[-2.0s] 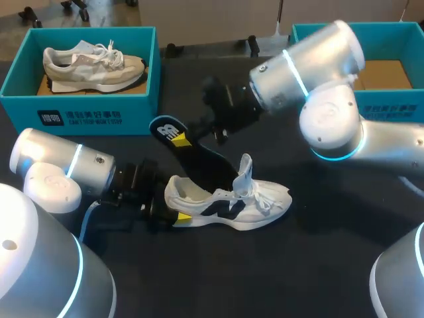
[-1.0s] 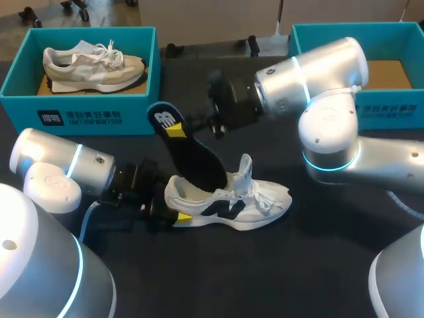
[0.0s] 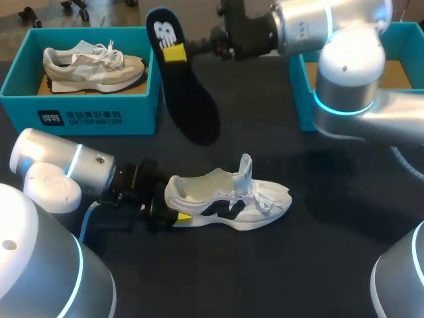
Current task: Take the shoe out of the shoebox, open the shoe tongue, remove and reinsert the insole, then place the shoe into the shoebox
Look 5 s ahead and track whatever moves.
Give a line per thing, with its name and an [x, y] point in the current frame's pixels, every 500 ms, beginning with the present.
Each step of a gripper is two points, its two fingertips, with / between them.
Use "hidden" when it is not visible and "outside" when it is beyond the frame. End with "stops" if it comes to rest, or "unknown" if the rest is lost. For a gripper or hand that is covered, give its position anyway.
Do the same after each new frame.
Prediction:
black and blue insole: [184, 79] [200, 60] [201, 59] [235, 43] [267, 36] [272, 51] [275, 65] [276, 81] [277, 97] [278, 100] [279, 100]
robot's left gripper: [193, 193]/[190, 218] [193, 193]/[190, 218] [193, 193]/[190, 218] [193, 193]/[190, 218] [193, 193]/[190, 218] [193, 193]/[190, 218] [193, 193]/[190, 218] [193, 193]/[190, 218] [193, 193]/[190, 218] [193, 192]/[189, 220] [179, 189]/[177, 216]
robot's right gripper: [165, 54]/[165, 53] [179, 35]/[179, 35] [179, 35]/[179, 34] [216, 12]/[216, 12] outside outside [257, 23]/[257, 24] [257, 41]/[257, 42] [260, 54]/[260, 54] [262, 57]/[262, 57] [262, 57]/[262, 58]

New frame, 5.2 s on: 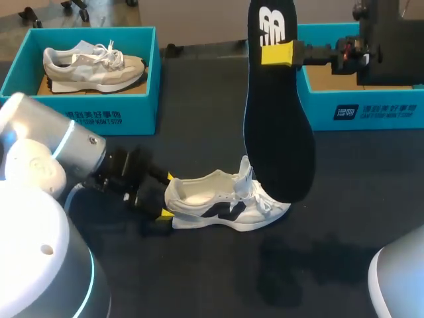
robot's left gripper: [176, 188]/[172, 215] [171, 183]/[166, 209] [166, 180]/[163, 208] [166, 173]/[163, 202] [171, 169]/[168, 199] [178, 164]/[175, 195] [181, 163]/[180, 194] [181, 163]/[180, 194] [190, 155]/[191, 188] [205, 157]/[206, 187] [212, 165]/[212, 191]

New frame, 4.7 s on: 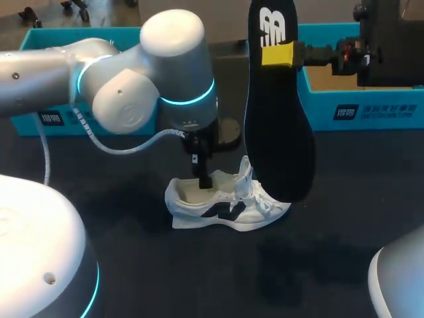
white sneaker with black logo: [227, 201] [227, 201] [227, 201] [227, 201] [227, 202] [215, 199] [204, 195] [198, 195] [203, 194] [220, 196] [233, 201]
robot's left gripper: [209, 159]/[209, 188] [215, 168]/[215, 192] [218, 178]/[218, 197] [216, 181]/[216, 194] [217, 190]/[217, 191] [209, 184]/[208, 185] [205, 179]/[203, 180] [205, 178]/[203, 178] [209, 178]/[208, 177] [231, 178]/[229, 178] [240, 186]/[238, 186]

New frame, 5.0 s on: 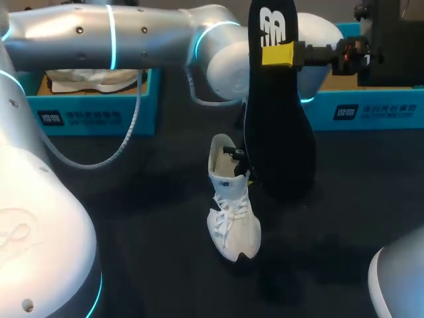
black and blue insole: [279, 100] [279, 100] [279, 100] [279, 100] [289, 81] [297, 69] [304, 58] [309, 48] [311, 40] [313, 32] [299, 34]
robot's left gripper: [240, 186]/[238, 186] [241, 192]/[239, 192] [260, 183]/[231, 179] [270, 149]/[234, 148] [268, 120]/[229, 125] [260, 93]/[222, 104] [254, 70]/[221, 89] [240, 75]/[210, 94] [240, 56]/[212, 78] [227, 36]/[208, 61] [222, 33]/[213, 65]
robot's right gripper: [263, 58]/[263, 58] [263, 58]/[263, 58] [263, 58]/[263, 58] [263, 58]/[263, 58] [283, 36]/[283, 37] [308, 26]/[308, 27] [317, 7]/[317, 8] [311, 4]/[311, 5] outside outside outside/[294, 1]

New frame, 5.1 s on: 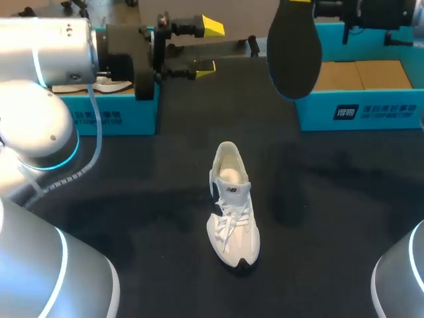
black and blue insole: [295, 35] [262, 48] [250, 56] [246, 56] [240, 56] [224, 63] [217, 63] [220, 60] [221, 52] [223, 54] [228, 52]
robot's left gripper: [223, 33]/[216, 65] [233, 35]/[228, 67] [242, 47]/[239, 64] [246, 54]/[245, 56] [237, 57]/[237, 59] [219, 62]/[219, 64] [214, 60]/[213, 63] [218, 53]/[218, 56] [218, 48]/[218, 51] [219, 51]/[219, 54] [228, 50]/[227, 52]
robot's right gripper: [289, 0]/[288, 2] [254, 16]/[254, 17] [244, 18]/[244, 19] [240, 17]/[240, 19] [256, 14]/[253, 45] [292, 22]/[286, 58] [311, 30]/[307, 67] stops

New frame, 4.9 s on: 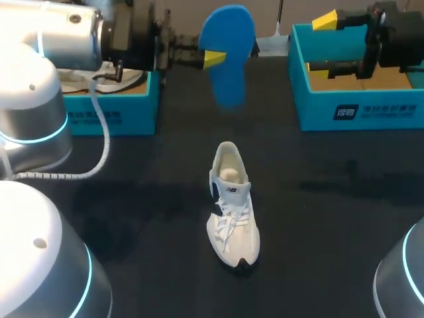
black and blue insole: [227, 53] [231, 53] [233, 66] [237, 84] [238, 93] [238, 90] [238, 87] [242, 87] stops
robot's left gripper: [225, 52]/[225, 55] [230, 46]/[230, 48] [231, 61]/[232, 61] [233, 75]/[233, 73] [234, 73]/[234, 71] [234, 70]/[234, 67] [234, 65]/[234, 62] [239, 64]/[239, 61] stops
robot's right gripper: [312, 29]/[308, 66] [312, 29]/[308, 66] [312, 29]/[308, 66] [312, 31]/[309, 66] [301, 27]/[311, 61] [280, 21]/[304, 51] [263, 20]/[297, 45] [239, 33]/[280, 50] [223, 38]/[269, 46] [218, 39]/[266, 43] [211, 42]/[260, 40]

